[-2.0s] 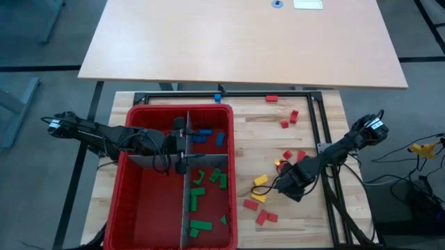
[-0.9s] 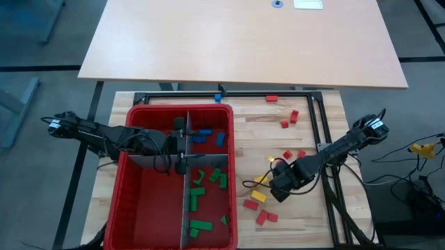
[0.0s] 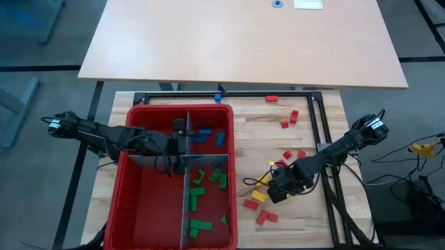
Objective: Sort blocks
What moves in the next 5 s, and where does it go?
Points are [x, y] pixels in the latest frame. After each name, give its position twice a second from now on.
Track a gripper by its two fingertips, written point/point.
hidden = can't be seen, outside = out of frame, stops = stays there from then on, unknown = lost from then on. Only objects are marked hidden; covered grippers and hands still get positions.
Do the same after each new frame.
yellow block: [287, 192] [286, 188] [286, 185] [285, 182] [286, 182] hidden [275, 163] [267, 162] [260, 161] [254, 160] [245, 161]
left gripper: [205, 135]/[204, 156] [205, 135]/[204, 156] [205, 135]/[204, 156] [205, 135]/[204, 156] [205, 135]/[204, 156] [205, 135]/[205, 156] [208, 136]/[207, 156] [220, 140]/[218, 160] [231, 143]/[228, 163] [239, 145]/[236, 164] [242, 146]/[238, 164]
right gripper: [284, 185]/[290, 194] [284, 182]/[289, 192] [283, 179]/[288, 189] [282, 176]/[287, 186] [283, 176]/[288, 186] [281, 172]/[284, 182] [274, 160]/[272, 170] [266, 159]/[263, 170] [259, 159]/[255, 169] [253, 159]/[249, 169] [244, 159]/[240, 170]

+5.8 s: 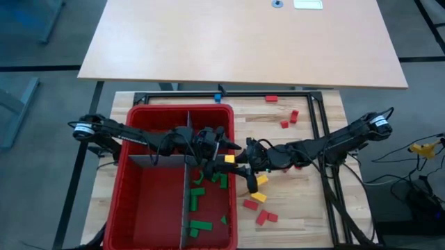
yellow block: [229, 161] [223, 156] [217, 152] [194, 139] [176, 134] [175, 139] hidden hidden hidden hidden hidden
left gripper: [242, 148]/[238, 165] [233, 145]/[231, 160] [224, 142]/[224, 155] [198, 134]/[197, 144] [180, 130]/[178, 138] [182, 124]/[184, 137] [184, 114]/[192, 132] stops
right gripper: [229, 160]/[226, 169] [229, 158]/[227, 170] [229, 157]/[228, 170] [231, 156]/[230, 169] [236, 156]/[234, 169] [249, 160]/[247, 173] [263, 166]/[261, 181] [264, 170]/[263, 187] [264, 173]/[264, 190] [261, 174]/[263, 188] [260, 173]/[262, 183]

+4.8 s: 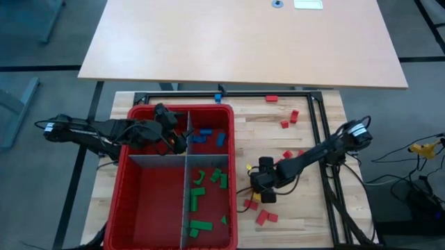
yellow block: hidden hidden [260, 165] [248, 155] [238, 149] [230, 151] [227, 148] [212, 139] [180, 128] [180, 135] [182, 138]
left gripper: [184, 114]/[194, 130] [185, 115]/[194, 131] [186, 115]/[194, 131] [204, 127]/[203, 145] [210, 136]/[210, 156] [230, 141]/[229, 160] [234, 143]/[232, 155] [219, 133]/[220, 144] [182, 123]/[189, 132] [177, 119]/[187, 130] [187, 118]/[193, 136]
right gripper: [259, 176]/[263, 186] [260, 168]/[261, 179] [261, 160]/[259, 172] [249, 151]/[247, 162] [240, 146]/[237, 157] [232, 147]/[229, 158] [231, 146]/[229, 159] [231, 146]/[230, 163] [233, 145]/[231, 163] [243, 151]/[240, 167] [259, 172]/[257, 188]

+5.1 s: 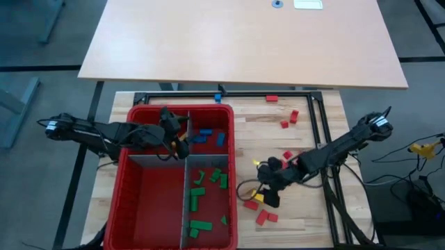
yellow block: [259, 197] [259, 197] hidden hidden hidden hidden hidden [257, 165] [248, 160] [246, 160] [234, 159]
left gripper: [190, 118]/[194, 138] [192, 120]/[200, 137] [192, 120]/[200, 137] [193, 121]/[200, 137] [193, 121]/[200, 137] [193, 122]/[199, 139] [195, 123]/[199, 141] [200, 125]/[201, 144] [224, 138]/[225, 161] [241, 144]/[238, 165] [242, 147]/[238, 167]
right gripper: [262, 176]/[261, 192] [259, 188]/[259, 204] [259, 190]/[258, 204] [259, 190]/[256, 203] [259, 191]/[256, 202] [260, 184]/[257, 194] [262, 173]/[258, 183] [259, 162]/[255, 172] [250, 156]/[246, 166] [248, 156]/[243, 166] [236, 156]/[233, 166]

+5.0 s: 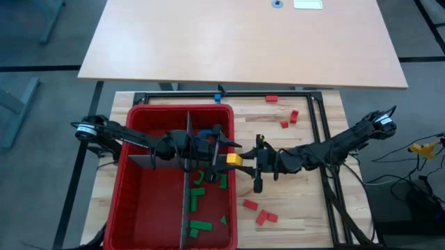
yellow block: [234, 159] [234, 158] [223, 148] [194, 131] [176, 127] [179, 133] stops
left gripper: [242, 147]/[238, 167] [241, 150]/[238, 165] [229, 143]/[228, 155] [198, 126]/[201, 136] [178, 120]/[184, 130] [178, 118]/[187, 132] [179, 118]/[188, 133] [181, 118]/[190, 134] [181, 119]/[191, 134] [182, 119]/[191, 134] [186, 122]/[194, 138]
right gripper: [236, 156]/[233, 166] [235, 153]/[232, 166] [236, 150]/[234, 167] [239, 147]/[237, 169] [246, 151]/[244, 173] [263, 162]/[259, 184] [271, 177]/[267, 199] [273, 196]/[271, 215] [275, 209]/[273, 224] [274, 211]/[272, 222] [278, 202]/[276, 213]

